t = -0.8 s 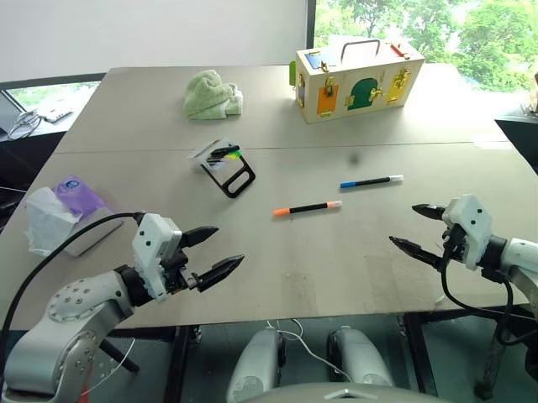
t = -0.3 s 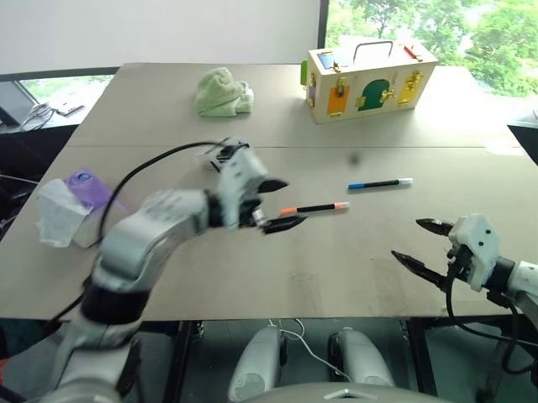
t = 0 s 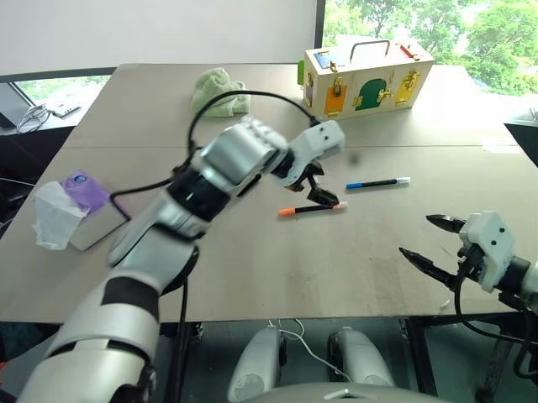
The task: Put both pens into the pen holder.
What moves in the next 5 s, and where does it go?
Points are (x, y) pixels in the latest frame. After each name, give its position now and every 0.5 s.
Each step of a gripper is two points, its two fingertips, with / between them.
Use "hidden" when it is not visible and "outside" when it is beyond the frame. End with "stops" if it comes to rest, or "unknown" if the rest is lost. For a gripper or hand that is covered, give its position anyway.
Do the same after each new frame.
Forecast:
black pen with orange cap: (314, 208) (314, 208) (288, 159) (261, 110) (245, 124) (232, 141) (223, 152) hidden (212, 158) (217, 157) (220, 157)
black pen with blue cap: (378, 183) (381, 182) (381, 182) (381, 182) (381, 182) (381, 182) (379, 182) (375, 181) (372, 181) (347, 190) (324, 200)
left gripper: (320, 170)/(338, 203) (333, 193)/(340, 218) (299, 138)/(307, 155) (266, 82)/(275, 91) (260, 97)/(268, 105) (245, 107)/(260, 122) (256, 112)/(281, 138) (283, 139)/(311, 172) (271, 183)/(297, 219) (283, 175)/(297, 192) (297, 169)/(302, 170)
right gripper: (426, 217)/(399, 248) (440, 225)/(409, 257) (413, 199)/(383, 232) (385, 174)/(357, 207) (375, 166)/(348, 203) (374, 173)/(349, 213) (383, 178)/(357, 216) (387, 175)/(365, 203) (370, 171)/(362, 196) (341, 181)/(336, 194) (314, 190)/(312, 194)

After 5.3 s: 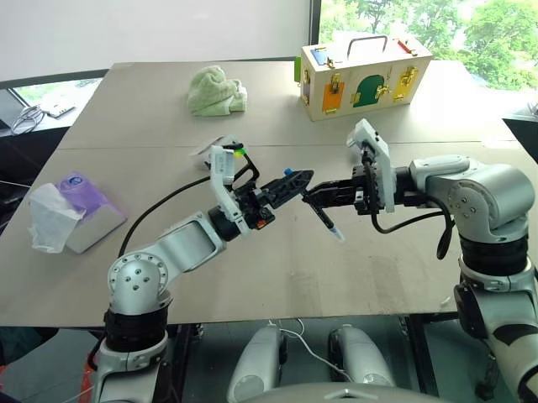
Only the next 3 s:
black pen with blue cap: (314, 205) (289, 178) (260, 142) (243, 138) (231, 149) (223, 148) (217, 149)
left gripper: (308, 171)/(314, 172) (286, 150)/(289, 151) (264, 118)/(269, 121) (260, 120)/(266, 128) (246, 132)/(252, 141) (237, 130)/(242, 140) (228, 149)/(255, 170)
right gripper: (304, 195)/(302, 200) (317, 180)/(309, 196) (340, 161)/(326, 189) (350, 159)/(334, 188) (348, 161)/(332, 191) (347, 161)/(331, 190) (348, 165)/(332, 195)

